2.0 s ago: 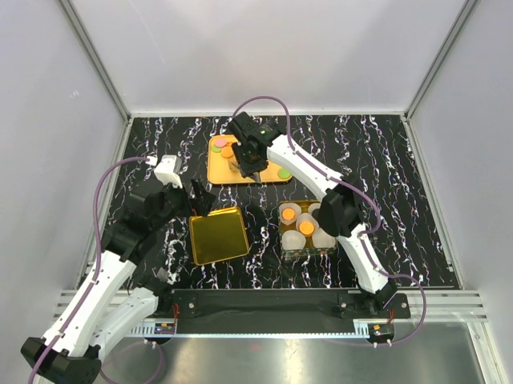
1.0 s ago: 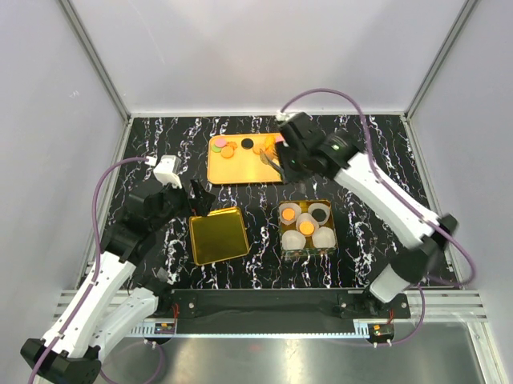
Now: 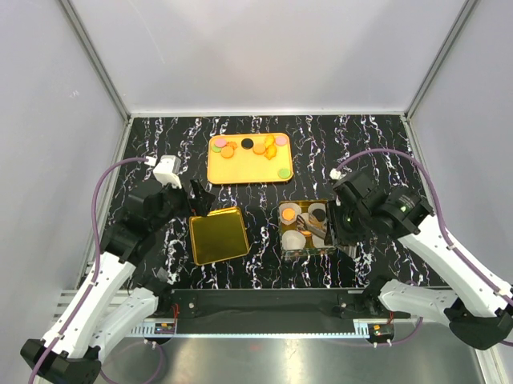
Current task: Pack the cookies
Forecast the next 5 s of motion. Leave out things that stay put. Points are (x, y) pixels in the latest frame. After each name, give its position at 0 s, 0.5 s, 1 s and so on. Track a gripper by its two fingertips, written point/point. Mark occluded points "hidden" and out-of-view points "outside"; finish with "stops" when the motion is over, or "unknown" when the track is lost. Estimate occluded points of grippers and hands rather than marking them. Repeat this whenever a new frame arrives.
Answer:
orange flower-shaped cookie: (301, 221) (295, 231) (292, 235) (292, 240) (294, 244) stops
metal tongs: (325, 236) (319, 242) (315, 245) (315, 247) (306, 230) (288, 184) (282, 154) (280, 157) stops
right gripper: (330, 244)/(333, 232) (325, 249)/(328, 238) (322, 252)/(326, 240) (320, 254)/(324, 242) (308, 237)/(315, 225) (289, 192)/(298, 183) (279, 158)/(291, 154) (277, 161)/(290, 158) (274, 166)/(288, 162) (275, 166)/(288, 162) (279, 165)/(289, 160)

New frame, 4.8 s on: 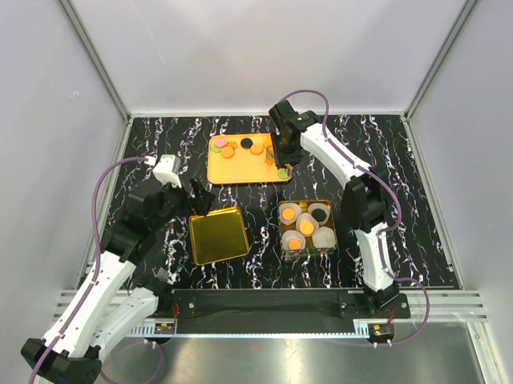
orange fish-shaped cookie: (269, 159) (270, 160) (269, 161) (269, 159) (272, 155) (285, 172) (303, 205) (308, 217) (317, 229) (319, 237) (321, 241)
metal tongs: (279, 162) (280, 158) (280, 158) (281, 156) (288, 155) (309, 173) (329, 207) (335, 222) (342, 237) (343, 243) (343, 246)
right gripper: (277, 166)/(289, 162) (281, 164)/(289, 158) (281, 164)/(289, 157) (282, 163)/(290, 156) (289, 162)/(296, 154) (311, 181)/(317, 171) (331, 215)/(336, 204) (337, 229)/(342, 218) (345, 244)/(350, 233) (345, 250)/(350, 239) (344, 253)/(350, 241)

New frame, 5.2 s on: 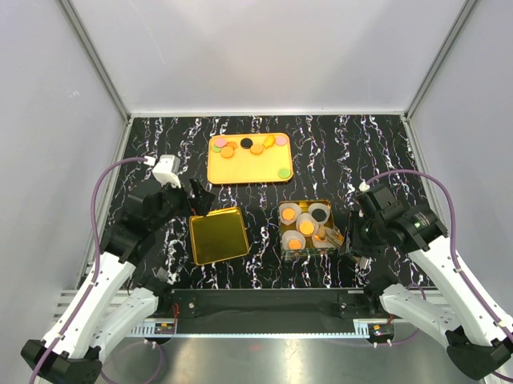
metal tongs: (343, 246) (343, 246) (348, 213) (358, 172) stops
green and gold tin lid: (219, 236) (219, 236) (219, 236) (219, 236) (219, 236) (219, 236) (219, 236) (220, 236) (224, 234) (226, 227) (228, 221)
left gripper: (197, 214)/(206, 215) (197, 214)/(206, 215) (197, 214)/(206, 215) (198, 214)/(207, 215) (197, 214)/(206, 215) (197, 212)/(207, 212) (194, 216)/(203, 215) (193, 243)/(201, 237) (193, 244)/(200, 237) (194, 237)/(200, 231) (196, 230)/(202, 225)
right gripper: (344, 254)/(350, 241) (343, 254)/(350, 241) (346, 220)/(354, 212) (349, 176)/(363, 178) (351, 171)/(368, 178) (348, 176)/(370, 186) (340, 174)/(358, 183) (283, 196)/(292, 196) (265, 202)/(275, 202) (251, 204)/(262, 204) (244, 206)/(254, 206)

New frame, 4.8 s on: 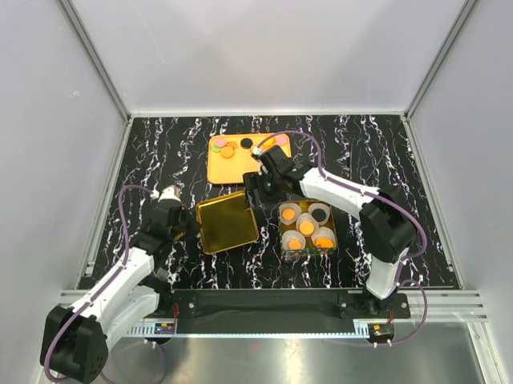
green and gold tin lid: (228, 222) (229, 218) (232, 211) (248, 186) (253, 178) (255, 181) (255, 184) (263, 184) (288, 181) (313, 204) (317, 214)
left gripper: (195, 231)/(200, 226) (198, 227)/(204, 222) (203, 221)/(210, 212) (230, 218)/(232, 195) (235, 202)/(249, 180) (234, 199)/(262, 184) (246, 209)/(258, 197) (264, 202)/(276, 192) (282, 194)/(289, 188) (302, 208)/(308, 205) (301, 215)/(309, 212)
right gripper: (247, 206)/(256, 206) (240, 206)/(251, 206) (240, 201)/(252, 201) (259, 177)/(270, 178) (266, 171)/(277, 173) (267, 174)/(278, 175) (267, 174)/(278, 176) (279, 153)/(293, 165) (323, 156)/(334, 172) (331, 183)/(346, 195) (325, 196)/(340, 207)

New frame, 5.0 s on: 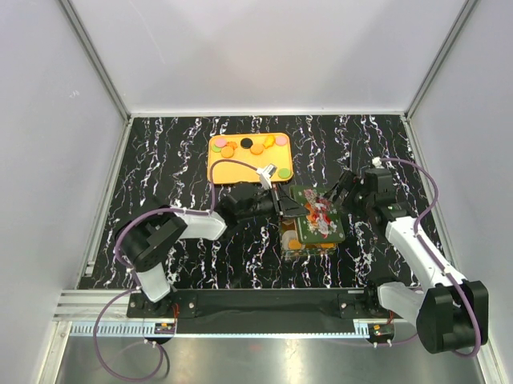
green and gold tin lid: (317, 214) (313, 218) (312, 218) (310, 220) (308, 221) stops
left gripper: (301, 215)/(309, 212) (298, 218)/(305, 214) (296, 219)/(303, 215) (292, 220)/(298, 216) (287, 220)/(293, 215) (283, 221)/(289, 217) (280, 223)/(286, 218) (277, 224)/(282, 218) (275, 225)/(279, 218) (274, 226)/(277, 219) (273, 229)/(276, 220)
right gripper: (325, 197)/(340, 208) (319, 201)/(333, 213) (316, 202)/(331, 214) (314, 204)/(329, 216) (314, 206)/(330, 218) (315, 208)/(331, 219) (316, 208)/(331, 220) (319, 209)/(331, 221) stops

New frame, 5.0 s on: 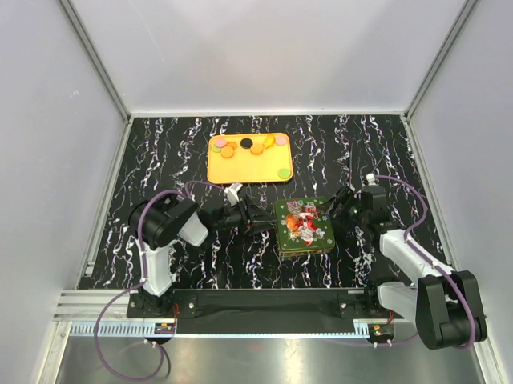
left gripper: (273, 229)/(276, 220) (274, 231)/(278, 222) (274, 231)/(281, 223) (274, 230)/(282, 223) (275, 229)/(283, 223) (274, 227)/(283, 222) (271, 229)/(284, 223) (266, 239)/(279, 231) (268, 246)/(281, 238) (270, 247)/(281, 240) (273, 244)/(282, 238)
right gripper: (322, 206)/(333, 218) (319, 209)/(330, 218) (315, 210)/(325, 217) (311, 211)/(322, 217) (310, 212)/(320, 219) (309, 212)/(319, 219) (305, 214)/(316, 220) (304, 214)/(315, 220) (303, 214)/(314, 220) (305, 215)/(316, 221) (308, 215)/(318, 222)

